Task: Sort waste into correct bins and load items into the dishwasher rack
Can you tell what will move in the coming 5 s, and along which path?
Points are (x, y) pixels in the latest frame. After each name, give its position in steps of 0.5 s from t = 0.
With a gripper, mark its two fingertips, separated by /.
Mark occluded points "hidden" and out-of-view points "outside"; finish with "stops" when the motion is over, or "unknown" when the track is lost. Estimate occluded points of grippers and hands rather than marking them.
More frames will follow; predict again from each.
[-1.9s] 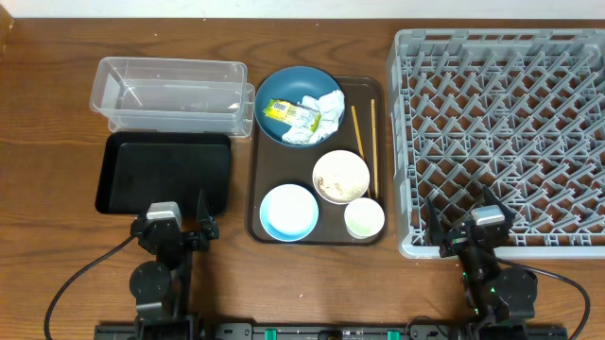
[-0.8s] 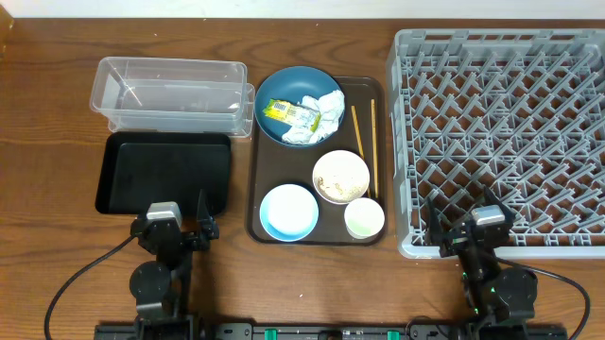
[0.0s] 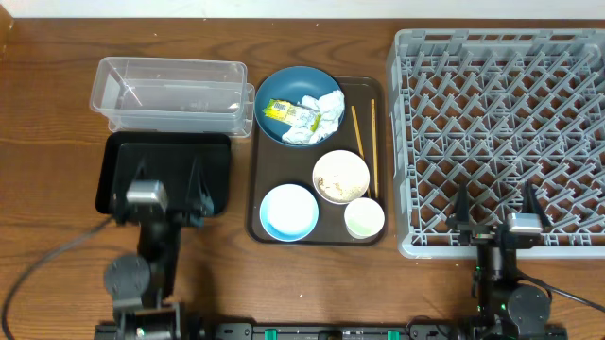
yellow snack wrapper: (291, 114) (291, 114) (291, 114) (291, 114) hidden hidden hidden hidden (185, 101) (187, 99) (182, 102)
crumpled white napkin: (317, 117) (317, 117) (317, 117) (317, 117) (314, 112) (312, 105) (309, 98) (241, 74) (217, 94) (213, 103) (212, 104)
robot's left gripper: (145, 154)/(200, 159) (180, 46)/(230, 60) (264, 29)/(309, 45) (299, 64)/(336, 79) (297, 95)/(334, 95) (304, 103)/(325, 102) (314, 87)/(315, 87) (215, 31)/(216, 31) (186, 67)/(187, 67) (168, 77)/(203, 65) (173, 46)/(175, 46)
robot's right gripper: (464, 181)/(523, 182) (466, 156)/(526, 156) (453, 114)/(513, 104) (443, 134)/(499, 123) (441, 137)/(496, 125) (437, 137)/(491, 125) stops

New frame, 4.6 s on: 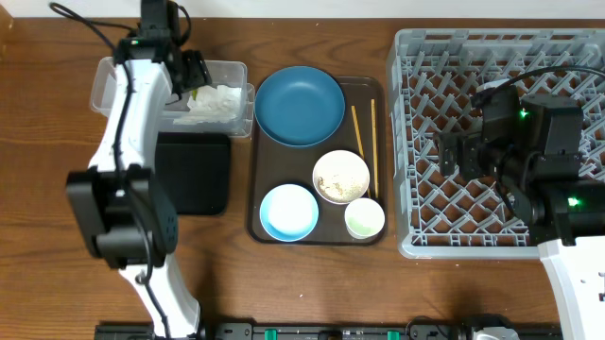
yellow snack wrapper: (187, 98) (181, 103) (173, 106) (166, 107) stops
pinkish white bowl: (341, 177) (341, 177) (341, 177) (341, 177) (341, 177) (341, 177) (341, 177) (341, 176) (337, 173) (333, 166) (318, 155)
leftover rice: (339, 183) (339, 183) (339, 183) (339, 183) (339, 183) (339, 183) (339, 183) (339, 182) (336, 178) (333, 171) (316, 161)
robot's left gripper: (165, 71)/(201, 60) (170, 47)/(177, 45) (176, 42)/(208, 40) (220, 59)/(252, 62) (263, 95)/(295, 97) (316, 129)/(346, 135) (366, 139)/(394, 145) (364, 161)/(383, 164) (374, 168)/(376, 169) (371, 168)/(372, 168) (362, 143)/(364, 144)
robot's right gripper: (436, 137)/(489, 124) (435, 137)/(489, 124) (435, 137)/(489, 124) (436, 136)/(489, 124) (433, 134)/(486, 125) (428, 133)/(479, 124) (469, 124)/(523, 132) (483, 135)/(537, 148) stops

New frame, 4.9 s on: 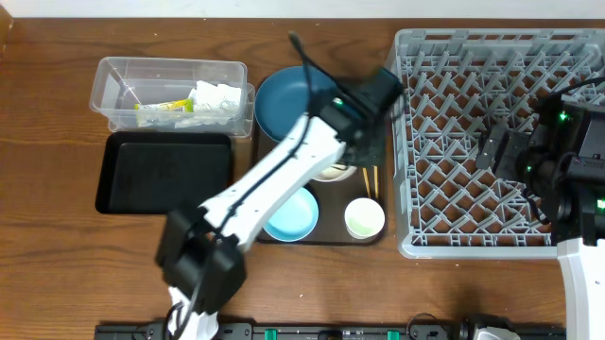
pinkish white bowl: (331, 156) (265, 154) (199, 152) (173, 150) (161, 148) (164, 146) (166, 146) (168, 144) (194, 127) (263, 133) (318, 162)
leftover rice: (330, 161) (260, 160) (191, 159) (168, 174) (157, 189) (152, 187) stops
robot's left gripper: (374, 148)/(375, 148) (276, 120)/(277, 120) (206, 116)/(207, 115) (166, 122)/(166, 122) (144, 121)/(143, 120) (142, 119)/(142, 118) (143, 119)/(142, 118) (141, 117)/(141, 117) (175, 97)/(175, 96) (300, 110)/(301, 110) (357, 162)/(358, 163)

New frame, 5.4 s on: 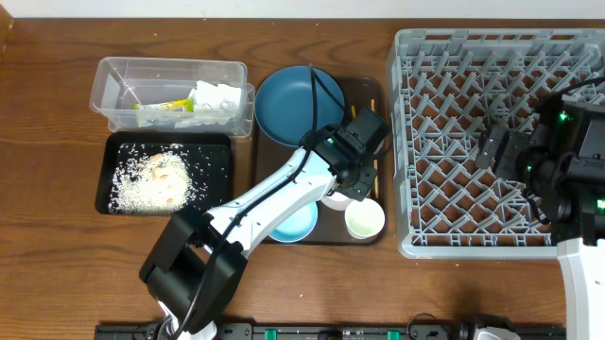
pinkish white bowl: (342, 184) (349, 176) (345, 177) (345, 171) (344, 167) stops
pale green cup: (364, 218) (366, 221) (366, 221) (362, 223) (346, 180) (336, 129) (338, 115) (340, 108) (353, 103) (418, 111) (430, 149)
robot's left gripper: (363, 173)/(369, 176) (346, 167)/(357, 172) (353, 183)/(373, 192) (352, 213)/(368, 221) (337, 194)/(338, 194) (325, 120)/(326, 120) (325, 119)/(326, 119) (322, 117)/(322, 117) (324, 119)/(325, 116) (306, 117)/(316, 115) (273, 123)/(288, 121)
robot's right gripper: (483, 136)/(537, 148) (483, 136)/(537, 148) (484, 133)/(538, 146) (483, 135)/(537, 148) (458, 133)/(507, 142) (373, 123)/(399, 105) (341, 133)/(351, 101) (335, 130)/(339, 109) (360, 110)/(366, 94) (425, 113)/(446, 116) (434, 170)/(463, 172)

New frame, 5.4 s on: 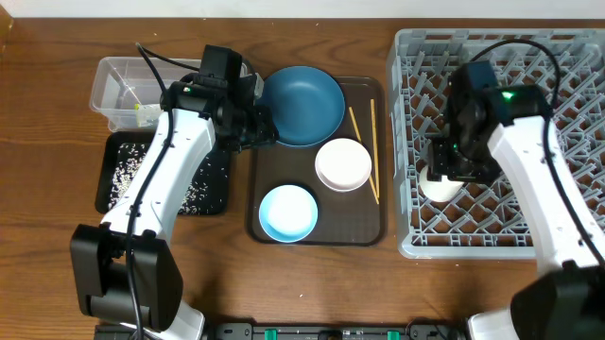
pinkish white bowl: (343, 165) (343, 165) (343, 165) (343, 165) (343, 165) (343, 165) (345, 166) hidden hidden (463, 36) (455, 45)
pale green cup: (441, 182) (436, 190) (426, 194) stops
robot's left gripper: (269, 124)/(285, 122) (269, 124)/(285, 122) (269, 124)/(285, 122) (244, 120)/(264, 117) (198, 120)/(233, 110) stops
robot's right gripper: (434, 177)/(462, 178) (427, 182)/(462, 184) (421, 173)/(461, 176) (363, 125)/(394, 123) (358, 152)/(375, 150) (365, 158)/(371, 157) (373, 162)/(373, 162) (455, 75)/(455, 75) (497, 29)/(497, 29) (474, 40)/(474, 40) (469, 46)/(469, 46)

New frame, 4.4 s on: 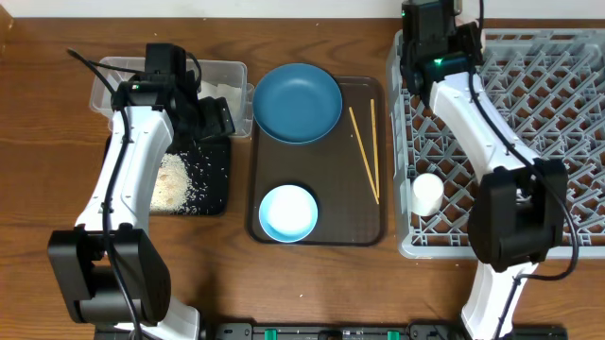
pinkish white bowl: (465, 34) (456, 43) (445, 49) (431, 73) hidden (427, 80) (427, 80) (427, 80) hidden hidden (427, 80)
light blue bowl: (288, 212) (288, 212) (288, 212) (288, 212) (288, 212) (288, 212) (288, 212) (294, 208) (371, 124) (430, 109) (470, 115)
robot's right gripper: (477, 37)/(477, 37) (470, 45)/(470, 45) (457, 51)/(457, 50) (416, 70)/(442, 54) (391, 68)/(440, 48) (307, 156)/(333, 146) (303, 200)/(321, 193) (318, 199)/(318, 199) (390, 122)/(390, 122) (486, 107)/(486, 107) (482, 109)/(482, 109)

